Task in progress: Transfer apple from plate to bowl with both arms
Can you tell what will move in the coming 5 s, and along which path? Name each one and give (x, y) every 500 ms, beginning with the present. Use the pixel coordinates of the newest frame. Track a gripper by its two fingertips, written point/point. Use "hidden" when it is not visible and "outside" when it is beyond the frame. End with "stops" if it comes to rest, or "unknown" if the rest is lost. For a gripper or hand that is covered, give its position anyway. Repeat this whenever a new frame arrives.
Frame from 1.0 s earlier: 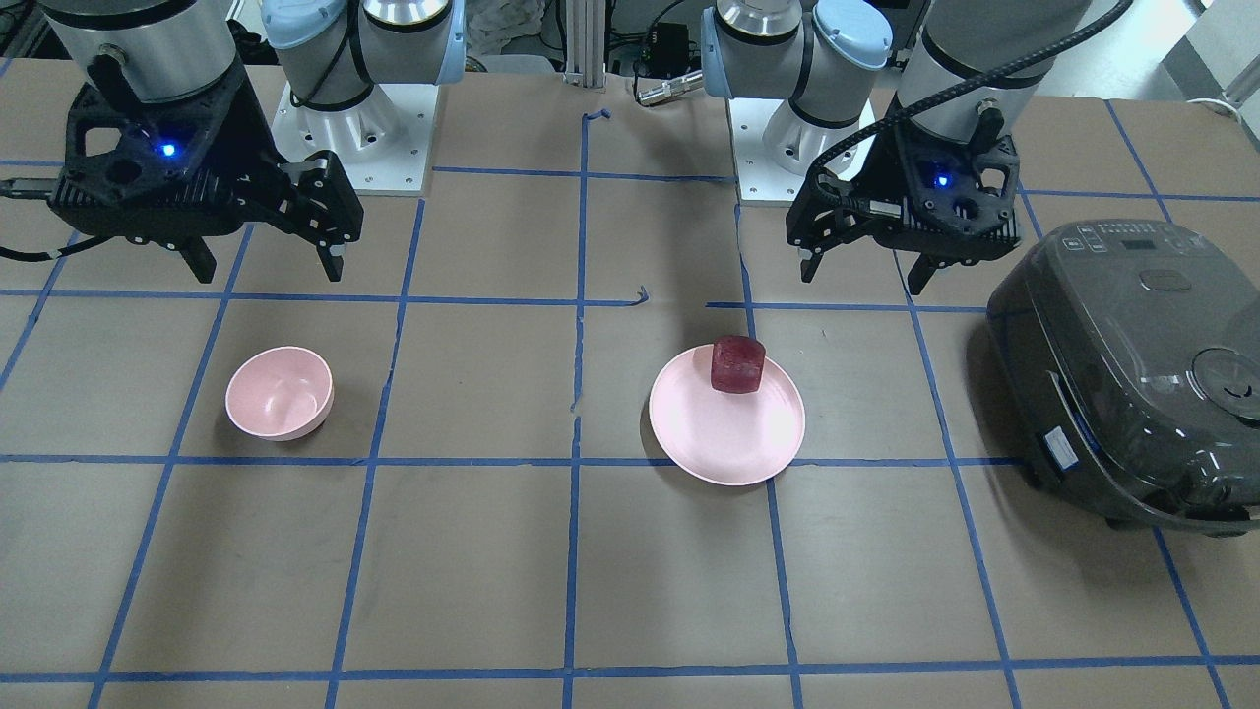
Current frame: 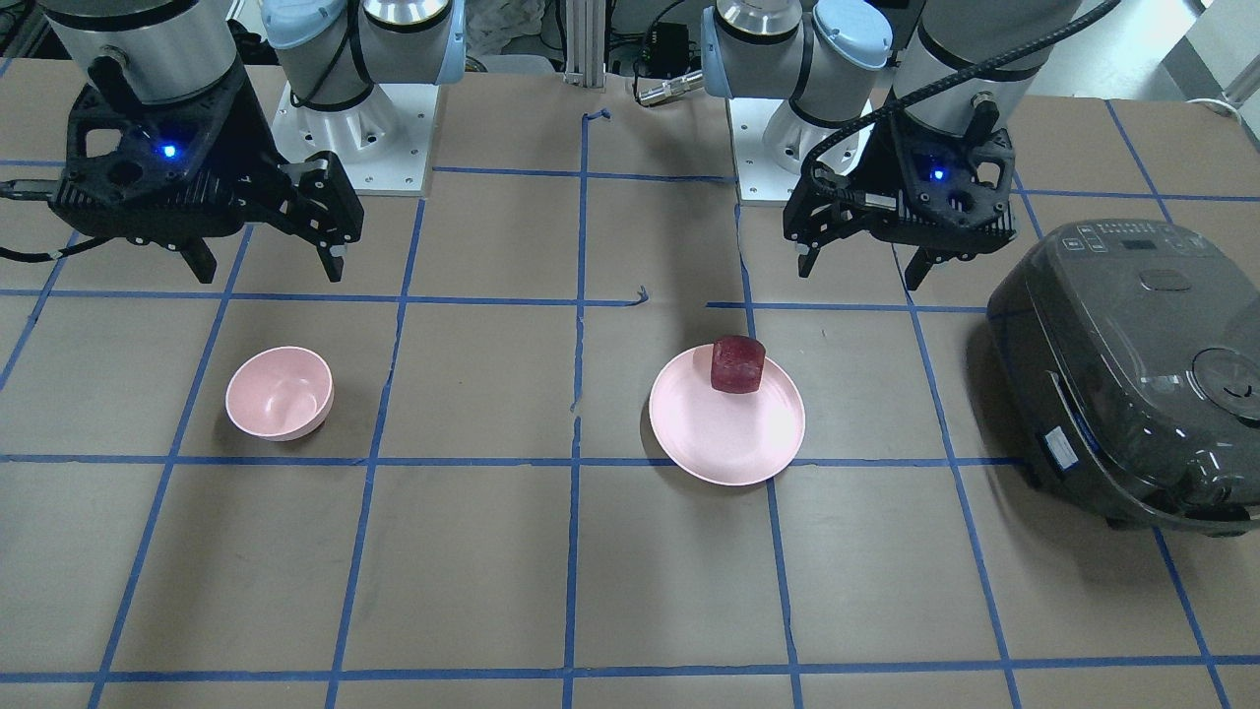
small pink bowl: (280, 392) (280, 392) (280, 392) (280, 392) (280, 392) (280, 392) (280, 392) (280, 392) (280, 392) (294, 406) (316, 429)
robot's left gripper: (906, 285)/(807, 275) (901, 288)/(803, 278) (901, 294)/(803, 284) (901, 296)/(803, 286) (896, 296)/(799, 286) (888, 297)/(792, 288) (834, 324)/(747, 314) (781, 367)/(712, 363) (767, 373)/(701, 369) (759, 376)/(711, 373) (765, 380)/(713, 376)
robot's right gripper: (333, 273)/(216, 274) (334, 273)/(217, 275) (337, 277)/(223, 277) (340, 279)/(227, 279) (337, 279)/(224, 278) (335, 278)/(222, 277) (276, 311)/(168, 307) (232, 390)/(144, 392) (271, 413)/(203, 415) (238, 411)/(227, 412) (266, 434)/(261, 434)

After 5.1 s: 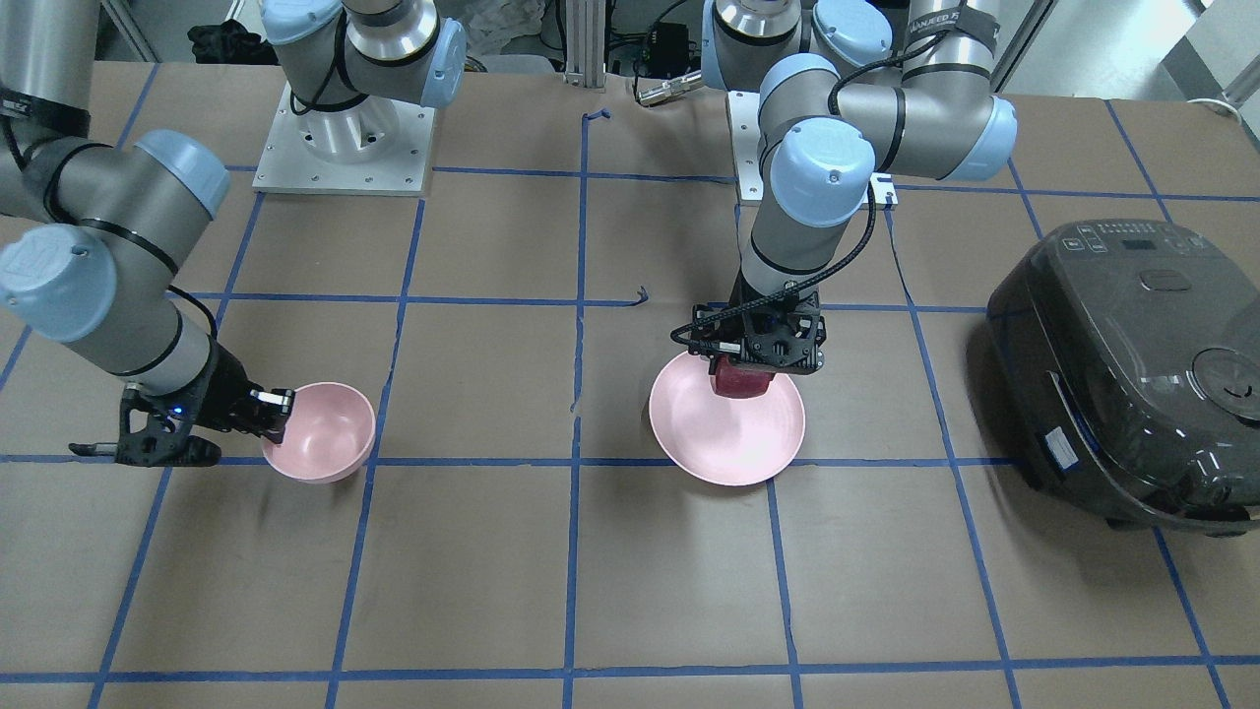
dark red apple: (740, 372) (732, 366) (724, 360) (682, 365) (589, 387) (510, 413) (471, 424) stops
small pink bowl: (319, 431) (378, 427) (437, 424) (472, 421) stops
robot's left gripper: (767, 378)/(714, 375) (789, 363)/(730, 359) (759, 359)/(702, 356) (725, 359)/(670, 358) (620, 387)/(567, 392) (526, 409)/(472, 417) (490, 441)/(433, 445) (501, 434)/(446, 435) (506, 431)/(452, 432) (520, 427)/(443, 424) (582, 422)/(500, 411)
robot's right gripper: (284, 436)/(280, 436) (425, 417)/(422, 417) (447, 416)/(400, 407) (396, 357)/(309, 339) (359, 279)/(257, 260) (337, 277)/(230, 266) (338, 283)/(230, 274) stops

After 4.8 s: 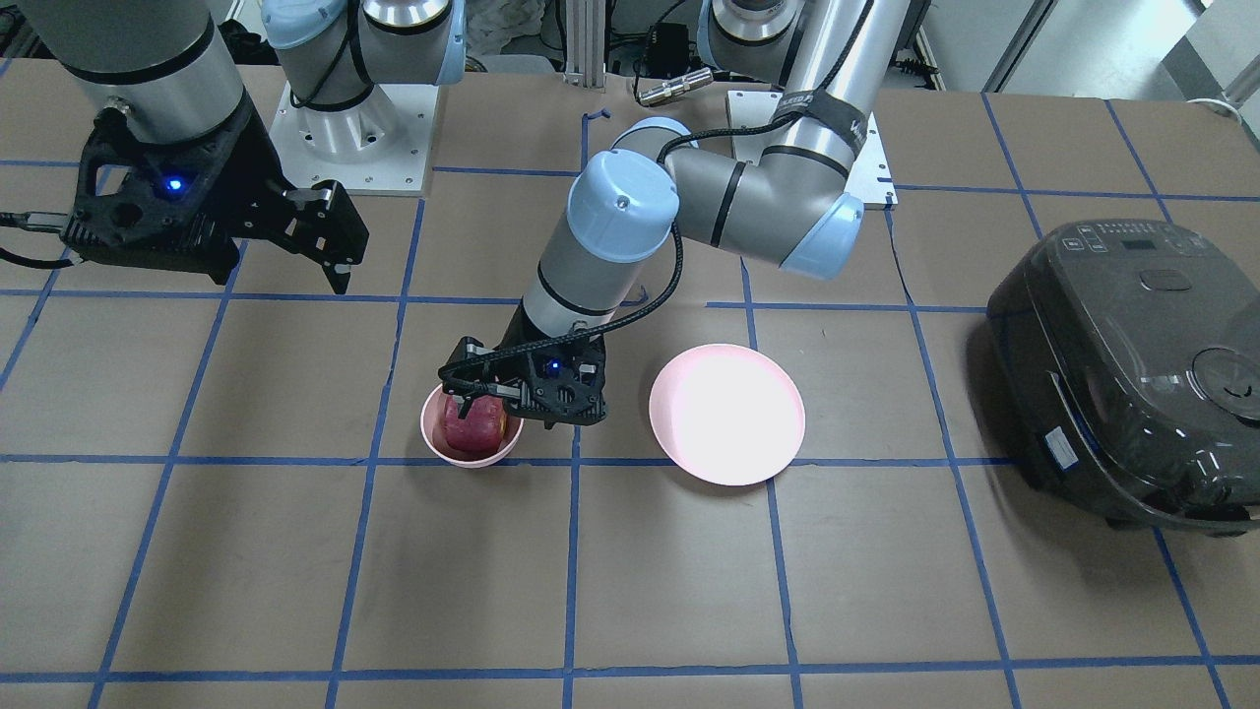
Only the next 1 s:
robot's left gripper: (545, 429)/(464, 421) (667, 400)/(581, 386) (837, 346)/(745, 333)

